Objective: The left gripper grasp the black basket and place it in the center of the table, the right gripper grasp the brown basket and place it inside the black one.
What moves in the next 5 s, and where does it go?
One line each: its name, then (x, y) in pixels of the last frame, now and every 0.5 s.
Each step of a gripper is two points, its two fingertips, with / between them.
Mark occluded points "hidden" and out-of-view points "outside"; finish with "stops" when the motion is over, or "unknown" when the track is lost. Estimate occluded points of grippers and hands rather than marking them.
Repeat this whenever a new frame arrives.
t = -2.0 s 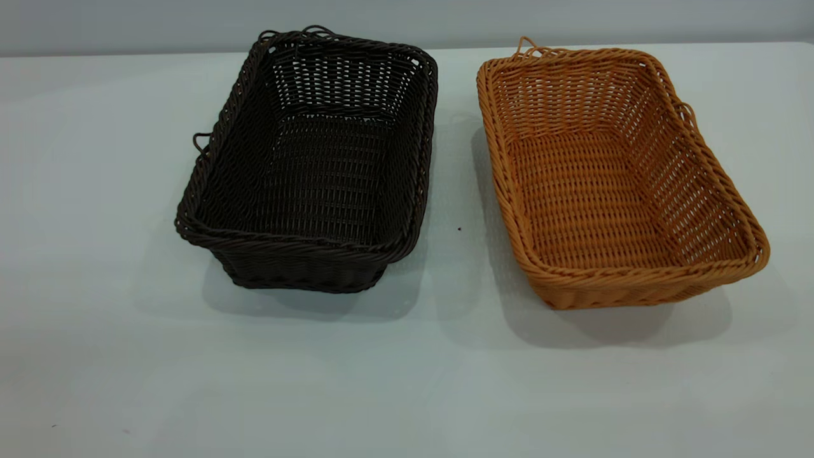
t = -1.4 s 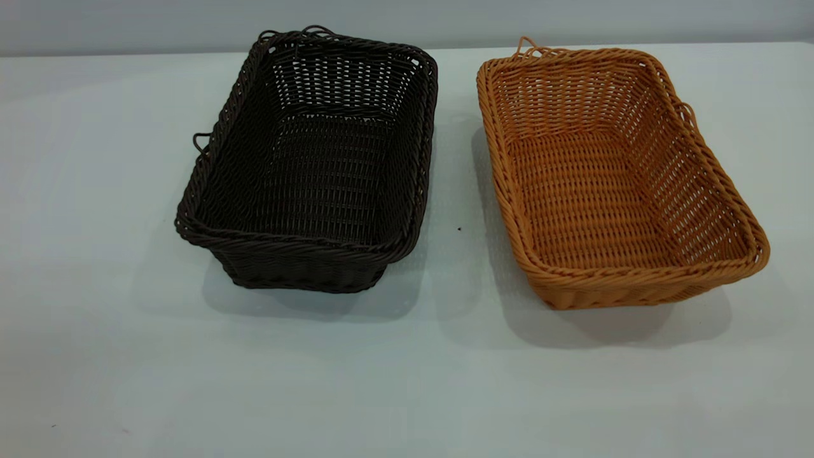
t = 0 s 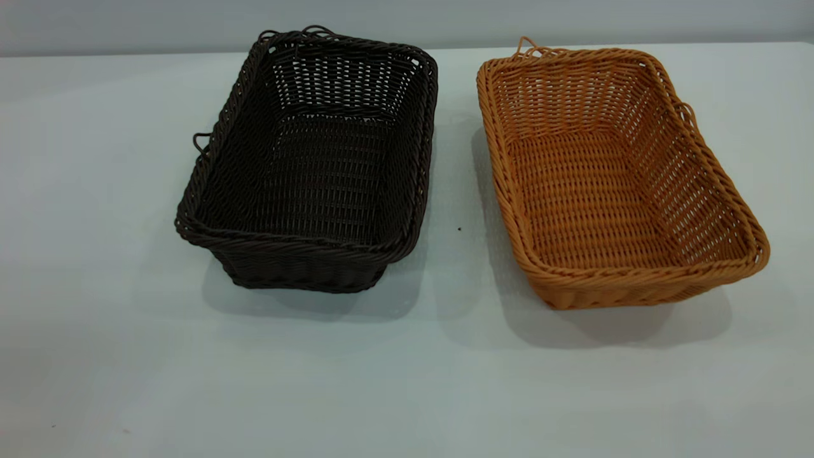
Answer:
black wicker basket: (314, 163) (314, 163) (314, 163) (314, 163) (314, 163) (314, 163) (314, 163) (309, 171) (282, 177) (294, 191) (332, 203)
brown wicker basket: (610, 178) (610, 178) (610, 178) (610, 178) (610, 178) (604, 170) (604, 166) (591, 143) (574, 69) (568, 4) (572, 3)
robot's left gripper: outside outside outside outside outside/(7, 62) (124, 86)/(169, 86) (216, 169)/(254, 171) (231, 184)/(237, 184) (195, 150)/(201, 152) (278, 137)/(281, 142) (350, 133)/(349, 140)
robot's right gripper: outside outside (612, 165)/(670, 227) (500, 230)/(534, 303) (578, 258)/(603, 320) (564, 218)/(585, 276) (569, 222)/(589, 273) (585, 240)/(590, 252) (603, 131)/(607, 138) outside outside

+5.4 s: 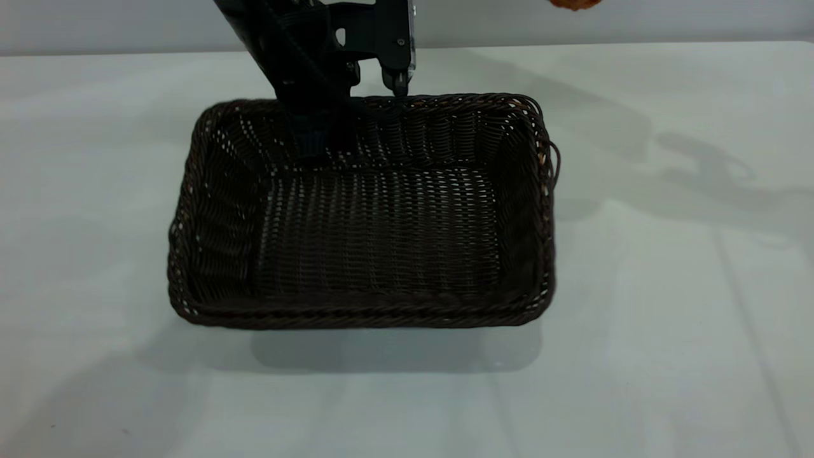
brown wicker basket: (575, 1) hidden hidden (401, 85) (349, 177) (347, 183) (351, 179) stops
robot's left gripper: (351, 140)/(351, 150) (349, 127)/(353, 165) outside outside stops
robot's right gripper: outside outside outside (571, 65)/(578, 71) (531, 165)/(539, 170) (521, 167)/(530, 171) (513, 170)/(545, 185) (515, 23)/(555, 49) outside outside outside

